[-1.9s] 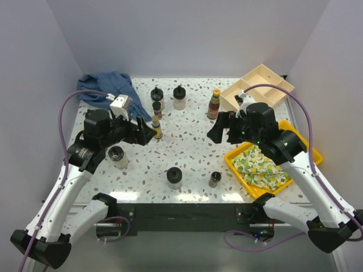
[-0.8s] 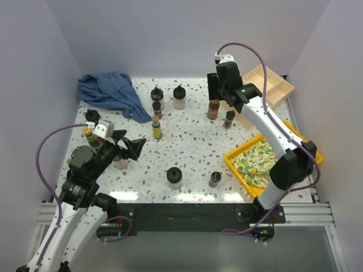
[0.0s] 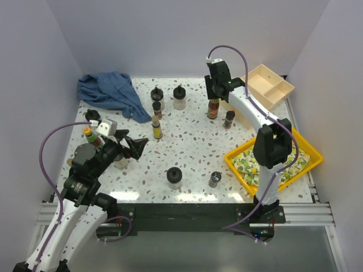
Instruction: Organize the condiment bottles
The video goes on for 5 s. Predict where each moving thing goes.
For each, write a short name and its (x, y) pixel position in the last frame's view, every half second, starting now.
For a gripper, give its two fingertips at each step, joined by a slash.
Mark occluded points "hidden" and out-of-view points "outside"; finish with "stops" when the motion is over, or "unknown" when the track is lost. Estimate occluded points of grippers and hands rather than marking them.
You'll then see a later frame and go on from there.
red-label sauce bottle: (214, 104) (217, 97) (240, 60) hidden hidden hidden hidden (265, 68) hidden (265, 68) (265, 68)
robot's left gripper: (129, 130)/(147, 137) (130, 130)/(148, 137) (130, 130)/(148, 137) (131, 130)/(149, 137) (132, 131)/(150, 137) (133, 132)/(151, 137) (133, 133)/(151, 138) (131, 131)/(149, 137) (128, 130)/(147, 137) (124, 131)/(143, 136) (101, 134)/(122, 132)
robot's right gripper: (212, 95)/(219, 93) (214, 86)/(221, 85) (242, 48)/(249, 49) (262, 53)/(268, 54) (265, 47)/(271, 49) (267, 50)/(273, 52) (265, 42)/(276, 46) (268, 29)/(282, 35) (239, 58)/(253, 64) (180, 120)/(192, 119) (148, 128)/(160, 123)

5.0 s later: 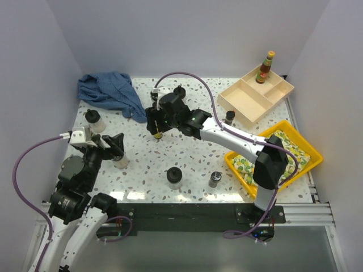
small yellow-label bottle: (157, 128) (157, 128) (157, 128) (157, 127) (166, 121) (209, 85) (248, 61) hidden hidden hidden hidden
robot's right gripper: (148, 127)/(160, 122) (150, 122)/(160, 117) (148, 119)/(156, 115) (149, 119)/(157, 115) (157, 117)/(162, 115) (211, 69)/(217, 69) (257, 46)/(263, 48) (265, 55)/(270, 57) (266, 58)/(271, 59) (273, 57)/(278, 58) (273, 60)/(277, 62)

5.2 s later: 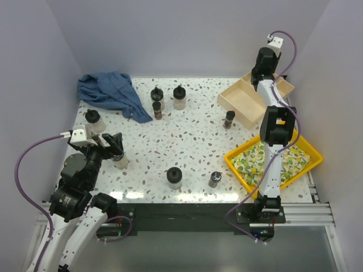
robot's left gripper: (98, 135)/(120, 132) (99, 135)/(120, 132) (99, 135)/(121, 132) (100, 135)/(121, 132) (99, 134)/(121, 132) (100, 134)/(121, 132) (103, 134)/(124, 133) (98, 136)/(118, 131) (86, 132)/(103, 124) (78, 131)/(95, 123) (79, 134)/(92, 128)
robot's right gripper: (270, 60)/(275, 62) (269, 64)/(274, 66) (270, 64)/(274, 66) (271, 61)/(281, 66) (265, 69)/(280, 76) (260, 72)/(276, 81) (214, 84)/(230, 87) (167, 127)/(181, 123) (175, 142)/(188, 136) (184, 145)/(198, 137) (190, 145)/(204, 137)

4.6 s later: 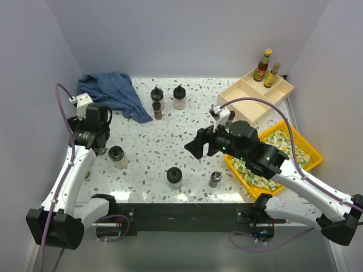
green-label sauce bottle: (95, 142) hidden (85, 129) (88, 131) (88, 129) (88, 128) (88, 128) (83, 123) (68, 108) (80, 120) (89, 125)
robot's left gripper: (79, 133)/(96, 125) (81, 135)/(92, 129) (93, 126)/(93, 126) (74, 121)/(85, 115) (61, 121)/(71, 112) (72, 124)/(81, 115) (77, 126)/(86, 118) (79, 125)/(85, 119) (62, 108)/(69, 102) (72, 117)/(79, 112) (78, 118)/(87, 114)
robot's right gripper: (185, 145)/(199, 138) (191, 145)/(205, 136) (194, 145)/(209, 136) (194, 146)/(209, 137) (197, 147)/(212, 137) (198, 147)/(213, 136) (197, 146)/(212, 135) (197, 146)/(212, 135) (204, 144)/(219, 134) stops

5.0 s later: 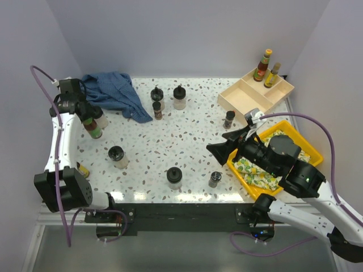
green-label sauce bottle: (90, 126) (118, 123) (181, 120) (200, 123) (202, 124) (202, 124) (202, 124) (202, 124) (202, 124) (206, 109) (226, 81)
robot's left gripper: (81, 118)/(89, 114) (111, 114)/(120, 112) (181, 107)/(190, 109) (200, 115)/(208, 117) (193, 106)/(213, 110) (129, 113)/(152, 114) (116, 131)/(139, 134) stops
robot's right gripper: (206, 145)/(221, 134) (210, 147)/(225, 137) (225, 145)/(242, 137) (234, 145)/(251, 139) (227, 142)/(245, 137) (191, 127)/(209, 121) (197, 115)/(215, 112) (197, 115)/(210, 113) (200, 111)/(206, 110) (203, 101)/(210, 99) (228, 60)/(235, 61)

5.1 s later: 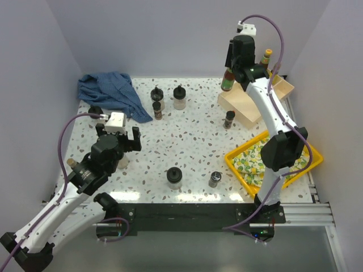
green-label sauce bottle: (230, 76) (242, 71) (253, 67) (254, 71) hidden (254, 71) stops
robot's left gripper: (116, 130)/(139, 132) (116, 130)/(139, 132) (116, 130)/(139, 132) (116, 130)/(138, 132) (116, 131)/(139, 132) (114, 131)/(137, 132) (118, 131)/(140, 129) (81, 132)/(97, 120) (63, 165)/(71, 147) (66, 171)/(72, 154) (72, 166)/(74, 161)
robot's right gripper: (232, 57)/(240, 58) (258, 48)/(265, 50) (261, 48)/(267, 50) (257, 58)/(263, 60) (252, 55)/(266, 61) (246, 43)/(264, 52) (213, 104)/(231, 105) (221, 118)/(239, 117) (221, 126)/(238, 125) stops

